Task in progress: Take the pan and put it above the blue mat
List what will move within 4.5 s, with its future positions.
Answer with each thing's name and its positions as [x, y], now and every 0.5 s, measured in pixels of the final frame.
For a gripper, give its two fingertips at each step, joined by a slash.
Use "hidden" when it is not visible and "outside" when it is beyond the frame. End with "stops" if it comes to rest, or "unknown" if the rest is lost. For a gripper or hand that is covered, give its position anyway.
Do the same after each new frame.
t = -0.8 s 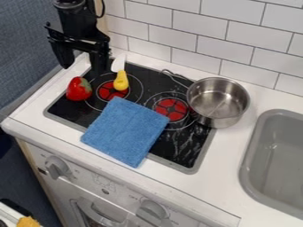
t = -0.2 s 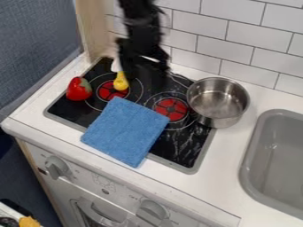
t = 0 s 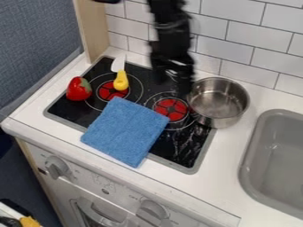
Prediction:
silver pan: [217, 101] [211, 102] [207, 103] [192, 102] [186, 84] [156, 91] [127, 99] [117, 109] [119, 117] [120, 121]
black gripper: [159, 83]/[185, 96] [177, 102]/[195, 123] [188, 114]/[198, 139] [192, 121]/[196, 131] [187, 90]/[189, 98] [155, 98]/[158, 106] [124, 106]/[126, 114] [115, 117]/[117, 126] [106, 111]/[117, 126] [95, 102]/[116, 123]

